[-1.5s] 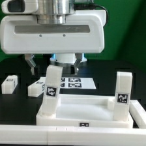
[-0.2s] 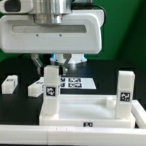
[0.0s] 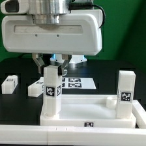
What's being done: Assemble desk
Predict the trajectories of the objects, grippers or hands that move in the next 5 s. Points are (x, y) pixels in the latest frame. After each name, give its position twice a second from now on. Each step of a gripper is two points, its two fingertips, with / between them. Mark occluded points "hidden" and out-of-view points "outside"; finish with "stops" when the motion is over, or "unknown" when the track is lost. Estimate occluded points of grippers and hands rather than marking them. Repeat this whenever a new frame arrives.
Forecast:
white square tabletop: (87, 112) (89, 111) (91, 111) (91, 111) (91, 111) (91, 111) (91, 111) (90, 111) (89, 110) (86, 109) (84, 109)
white table leg: (52, 91) (56, 92) (60, 92) (60, 92) (60, 92) (60, 92) (60, 92) (60, 92) (60, 93) (61, 94) (65, 94)
white table leg: (126, 95) (128, 94) (130, 92) (130, 92) (130, 92) (130, 92) (130, 92) (129, 92) (128, 91) (126, 88) (124, 86)
gripper: (46, 73)/(59, 74) (53, 73)/(62, 76) (56, 73)/(64, 77) (52, 73)/(75, 78) (47, 75)/(77, 77) (44, 77)/(76, 76) (50, 78)/(68, 77) (52, 77)/(66, 77) (51, 77)/(64, 78) (53, 78)/(63, 80) (55, 78)/(63, 80)

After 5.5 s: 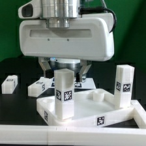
white table leg: (65, 94) (65, 94) (65, 95) (67, 95) (69, 96) (71, 96) (73, 96) (75, 96) (76, 96) stops
white table leg: (124, 86) (124, 86) (124, 86) (124, 86) (123, 85) (122, 84) stops
gripper: (51, 78)/(77, 81) (50, 80)/(81, 80) (50, 81)/(78, 79) (57, 81)/(71, 80) (58, 81)/(71, 81) (66, 80)/(75, 83) (68, 81)/(75, 83) (60, 80)/(85, 84) (59, 81)/(90, 83) (61, 82)/(92, 82) (68, 82)/(82, 82)

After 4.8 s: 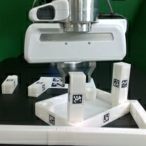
white table leg: (77, 97) (76, 97) (75, 98) (77, 98) (80, 98) (80, 98) (80, 98) (80, 98) (81, 98) (83, 98) (85, 98)
white table leg: (121, 83) (121, 83) (121, 83) (121, 83) (121, 83) (121, 83) (121, 83) (121, 83) (120, 82) (119, 81) (121, 81)
gripper: (66, 83)/(85, 82) (68, 82)/(82, 82) (71, 82)/(83, 84) (75, 82)/(84, 84) (68, 81)/(91, 85) (65, 83)/(96, 84) (67, 83)/(98, 82) (69, 83)/(92, 81) (74, 83)/(87, 82) (77, 82)/(91, 83) (81, 81)/(92, 84)

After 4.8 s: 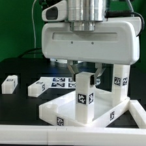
white table leg: (85, 98) (85, 97) (85, 97) (85, 97) (85, 97) (84, 97) (83, 96) (80, 95) stops
gripper: (80, 81)/(92, 83) (82, 81)/(91, 84) (75, 80)/(100, 85) (71, 81)/(103, 83) (72, 83)/(102, 82) (77, 83)/(92, 82) (75, 82)/(91, 82) (71, 78)/(95, 78) (65, 54)/(95, 54) (65, 56)/(94, 56) (58, 59)/(86, 59)

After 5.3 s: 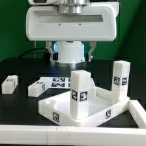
white square tabletop: (84, 106) (84, 106) (84, 106) (84, 106) (84, 106) (84, 105) (84, 105) (84, 105) (84, 104) (83, 102) (83, 99)
white table leg: (80, 95) (80, 95) (80, 95) (80, 95) (80, 95) (83, 95) (84, 94) (85, 94) (91, 93) (104, 89) (112, 85)
white table leg: (121, 81) (121, 81) (121, 81) (121, 81) (121, 81) (119, 80) (119, 80) (119, 79) (116, 77) (111, 74) hidden
gripper: (57, 60)/(85, 60) (60, 67)/(80, 70) (61, 71)/(79, 74) (54, 87)/(72, 93) (52, 94)/(69, 100) (57, 97)/(63, 99) (59, 98)/(60, 98) stops

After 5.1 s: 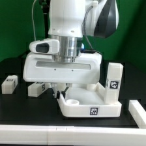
white square tabletop: (83, 99) (84, 98) (82, 96) (80, 97) (77, 98) (80, 102) (80, 104) (82, 110) (89, 113) (93, 114) (93, 114)
white table leg: (113, 84) (119, 80) (119, 77) (113, 74) hidden hidden hidden hidden hidden hidden (124, 85)
white table leg: hidden hidden hidden (58, 69) (51, 70) (50, 73) (50, 75) (51, 78) (57, 81) (61, 82) (61, 82)
gripper: (59, 98)/(61, 98) (65, 99)/(67, 99) (71, 99)/(73, 99) (79, 102)/(79, 101) (84, 103)/(83, 103) (91, 109)/(91, 108) (90, 111)/(90, 110) (93, 122)/(93, 120) (104, 124)/(104, 123) (105, 124)/(104, 117) (90, 105)/(90, 95)

